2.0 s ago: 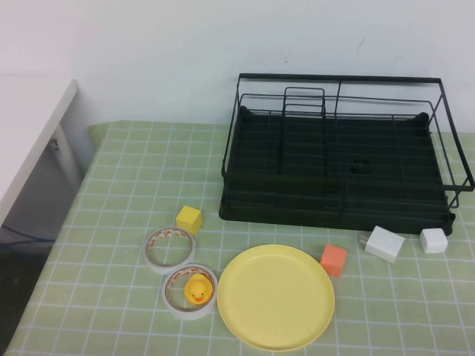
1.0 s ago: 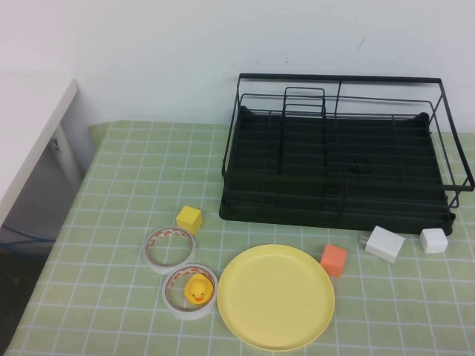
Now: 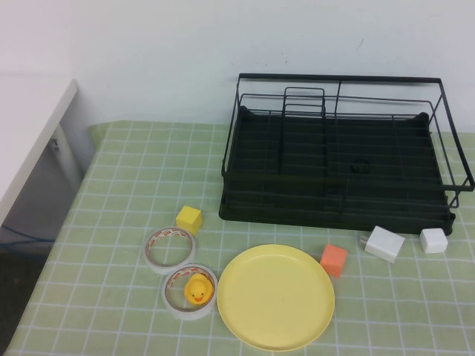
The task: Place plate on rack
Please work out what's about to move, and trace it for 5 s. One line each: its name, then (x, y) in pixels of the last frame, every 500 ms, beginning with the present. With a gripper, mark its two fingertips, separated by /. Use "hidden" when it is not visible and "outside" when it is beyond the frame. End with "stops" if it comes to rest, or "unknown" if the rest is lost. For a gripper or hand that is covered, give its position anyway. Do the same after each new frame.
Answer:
yellow plate: (275, 297) (275, 297) (275, 297) (275, 297) (275, 297) (276, 298) (277, 298) (289, 298) (308, 298) (325, 247) (330, 214)
orange cube: (334, 260) (334, 260) (334, 260) (334, 260) (334, 260) (334, 260) (335, 260) (341, 258) (350, 254) hidden hidden
robot's left gripper: outside outside (133, 220)/(133, 220) (185, 277)/(185, 277) (197, 248)/(230, 257) (221, 263)/(245, 267) (227, 271)/(251, 272) (229, 283)/(248, 284) (257, 290)/(257, 289) (271, 242)/(271, 242) (268, 185)/(269, 186)

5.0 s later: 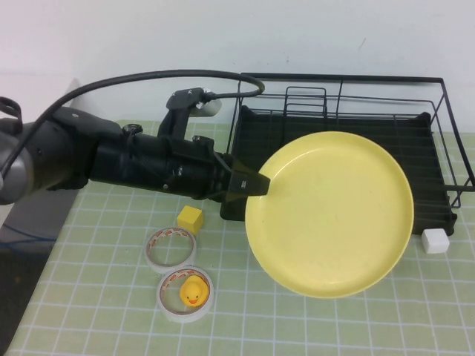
yellow plate: (330, 214) (335, 215) (341, 215) (347, 216) (352, 174) (332, 73) (324, 73) (310, 66) (311, 71) (311, 73) (310, 83)
robot's left gripper: (268, 185)/(269, 186) (285, 191)/(285, 191) (281, 186)/(282, 186) (277, 180)/(288, 184) (174, 151)/(199, 150) (79, 198)/(80, 198) (55, 263)/(56, 263) (50, 263)/(50, 263) (51, 266)/(51, 266) (54, 271)/(54, 271) (56, 274)/(57, 274)
robot's right gripper: outside (422, 181)/(440, 181) (384, 218)/(395, 215) (389, 231)/(393, 228) (394, 181)/(398, 176) (376, 73)/(379, 67) (358, 68)/(361, 62) (345, 51)/(348, 45) (341, 70)/(345, 65) (339, 78)/(343, 73) (342, 77)/(347, 72)

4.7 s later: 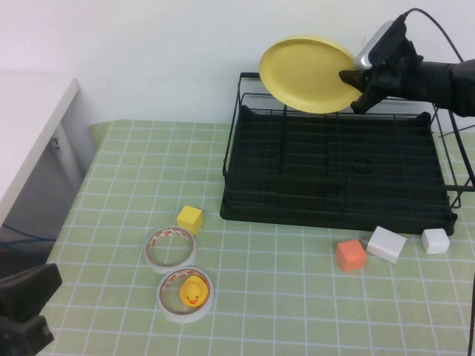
yellow plate: (312, 74) (309, 88) (306, 102) (305, 110) stops
robot's left gripper: (55, 272)/(55, 272) (57, 274)/(57, 274) (60, 277)/(60, 277) (62, 280)/(62, 280) (66, 285)/(67, 285) (70, 300)/(70, 300) (61, 301)/(61, 301) (47, 290)/(47, 290) (37, 263)/(37, 263) (34, 259)/(34, 259) (39, 262)/(39, 262)
robot's right gripper: (341, 75)/(346, 70) (340, 81)/(344, 76) (331, 101)/(345, 85) (339, 76)/(359, 63) (350, 34)/(368, 24) (417, 26)/(417, 26) outside (472, 57)/(473, 56) outside outside outside

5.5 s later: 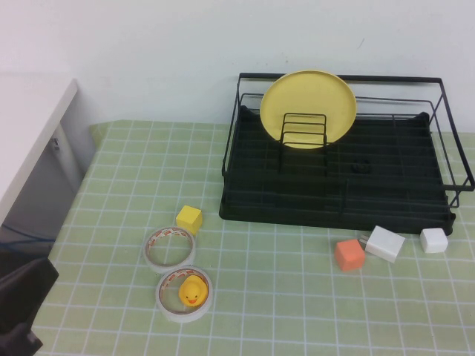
robot's left gripper: (48, 267)/(48, 267) (61, 275)/(61, 275) (61, 275)/(61, 275) (61, 275)/(61, 275) (61, 275)/(61, 275) outside outside outside outside outside outside

